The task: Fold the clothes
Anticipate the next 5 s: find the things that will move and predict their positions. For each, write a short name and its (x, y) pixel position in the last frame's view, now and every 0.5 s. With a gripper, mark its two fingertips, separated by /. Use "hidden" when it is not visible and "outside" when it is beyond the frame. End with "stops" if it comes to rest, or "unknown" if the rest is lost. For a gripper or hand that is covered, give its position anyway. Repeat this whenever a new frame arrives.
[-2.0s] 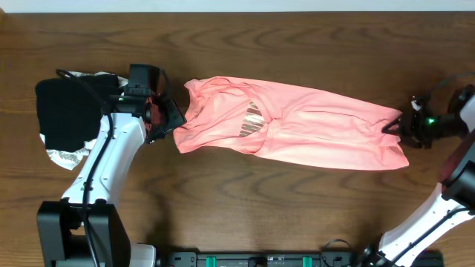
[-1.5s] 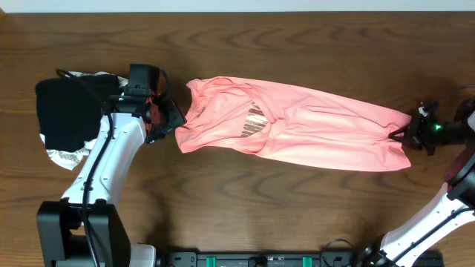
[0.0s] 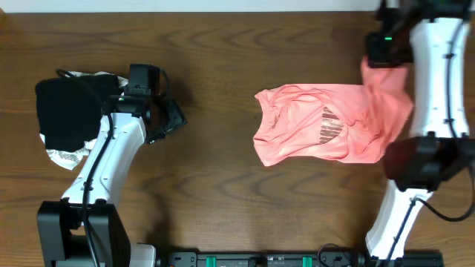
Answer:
pink shirt: (336, 120) (317, 122) (315, 123) (315, 123) (315, 123) (315, 123) (315, 123) (315, 123) (315, 123) (315, 123) (308, 126)
robot's left gripper: (158, 124)/(178, 115) (158, 124)/(178, 115) (158, 124)/(178, 115) (159, 125)/(179, 115) (221, 124)/(240, 119) (271, 129)/(291, 126) (280, 137)/(299, 134) (282, 141)/(298, 138) (287, 140)/(295, 138) (292, 137)/(293, 137) (270, 144)/(271, 144)
robot's right gripper: (371, 64)/(371, 64) (316, 85)/(316, 85) (278, 112)/(303, 103) (304, 101)/(331, 96) (334, 87)/(358, 90) (338, 101)/(361, 104) (338, 108)/(360, 111) (339, 108)/(359, 111) stops

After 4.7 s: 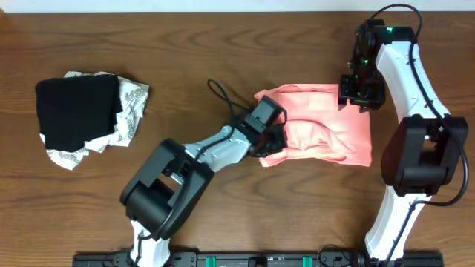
pink shirt: (315, 123) (304, 128) (301, 128) (299, 128) stops
robot's left gripper: (285, 144)/(285, 144) (269, 144)/(270, 143) (266, 142)/(276, 140) (265, 143)/(278, 140) (274, 145)/(275, 145) (260, 134)/(260, 134) (249, 145)/(249, 145) (222, 141)/(240, 136) (262, 124)/(263, 124) (261, 128)/(262, 128) (234, 112)/(252, 114)
robot's right gripper: (341, 108)/(359, 111) (343, 116)/(360, 118) (327, 144)/(327, 144) (327, 143)/(327, 143) (327, 143)/(327, 143) (327, 144)/(327, 144) (327, 144)/(327, 144) (327, 144)/(327, 144) (327, 144)/(327, 144) (327, 144)/(327, 144) (317, 140)/(328, 143)

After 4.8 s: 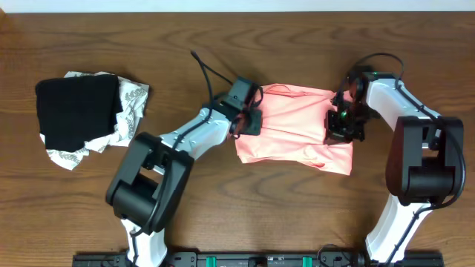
pink shirt: (296, 127) (297, 127) (298, 127) (298, 127) (298, 127) (320, 133) (345, 134) (334, 136) (313, 143) (329, 141) (354, 136)
robot's left gripper: (249, 121)/(259, 123) (230, 97)/(253, 100) (222, 107)/(248, 111) (221, 110)/(247, 113) (221, 111)/(246, 114) (216, 111)/(251, 115) (216, 111)/(251, 115) (216, 111)/(251, 115) (215, 110)/(250, 114) stops
robot's right gripper: (327, 144)/(328, 144) (327, 121)/(346, 128) (346, 115)/(372, 127) (340, 121)/(359, 130) (337, 127)/(344, 129) (357, 140)/(357, 140) (394, 115)/(394, 115) (350, 113)/(350, 113) (322, 117)/(322, 117) (377, 112)/(377, 112) (381, 104)/(381, 104)

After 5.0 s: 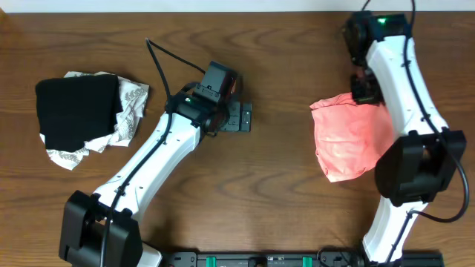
pink shirt: (354, 136) (350, 137) (346, 137) stops
robot's left gripper: (213, 112)/(248, 116) (213, 112)/(248, 116) (211, 111)/(246, 115) (211, 111)/(246, 115) (233, 101)/(259, 106) (313, 124)/(318, 126) (320, 142)/(325, 144) (304, 119)/(318, 123) (275, 121)/(292, 121) (268, 114)/(289, 118) (296, 128)/(316, 126)
robot's right gripper: (381, 104)/(381, 104) (361, 107)/(361, 107) (349, 125)/(349, 125) (320, 132)/(343, 124) (331, 120)/(337, 120) (342, 125)/(342, 125) (352, 125)/(352, 125) (349, 121)/(356, 125) (344, 111)/(364, 120) (351, 108)/(367, 117) (367, 95)/(383, 108)

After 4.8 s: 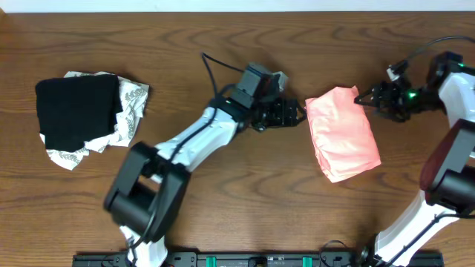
pink shirt: (343, 135) (343, 135) (343, 135) (340, 133) (317, 121) (300, 112) (307, 111) (295, 101) (271, 85) stops
robot's left gripper: (287, 117)/(308, 117) (308, 139)/(329, 134) (316, 140)/(334, 133) (324, 143)/(332, 141) (307, 128)/(308, 127) (281, 120)/(282, 120) (284, 119)/(297, 116) (294, 120)/(295, 120) (265, 72)/(266, 72) (234, 61)/(235, 61) (253, 69)/(254, 69)
robot's right gripper: (357, 100)/(373, 110) (371, 96)/(387, 110) (371, 97)/(387, 111) (371, 99)/(387, 113) (373, 104)/(391, 119) stops

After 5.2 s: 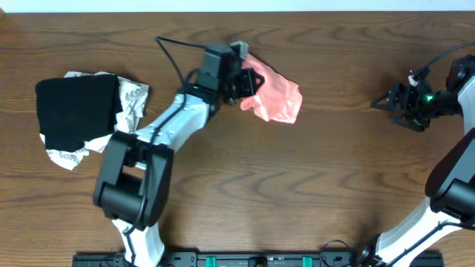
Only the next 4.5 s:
pink shirt: (270, 89) (275, 91) (280, 92) (275, 99) (272, 103) (272, 103) (265, 110) (254, 119) stops
robot's left gripper: (263, 79)/(264, 79) (273, 89)/(274, 88) (268, 97)/(277, 95) (266, 126)/(268, 125) (259, 151)/(265, 150) (246, 148)/(248, 148) (228, 109)/(231, 109) (221, 110)/(224, 110) (226, 114)/(231, 114) (259, 140)/(260, 140)
robot's right gripper: (373, 104)/(391, 119) (373, 104)/(391, 119) (342, 94)/(363, 100) (331, 81)/(348, 83) (317, 78)/(337, 81) (304, 77)/(318, 76) (296, 102)/(298, 102) (266, 147)/(266, 147) (281, 82)/(282, 82) (267, 86)/(268, 86)

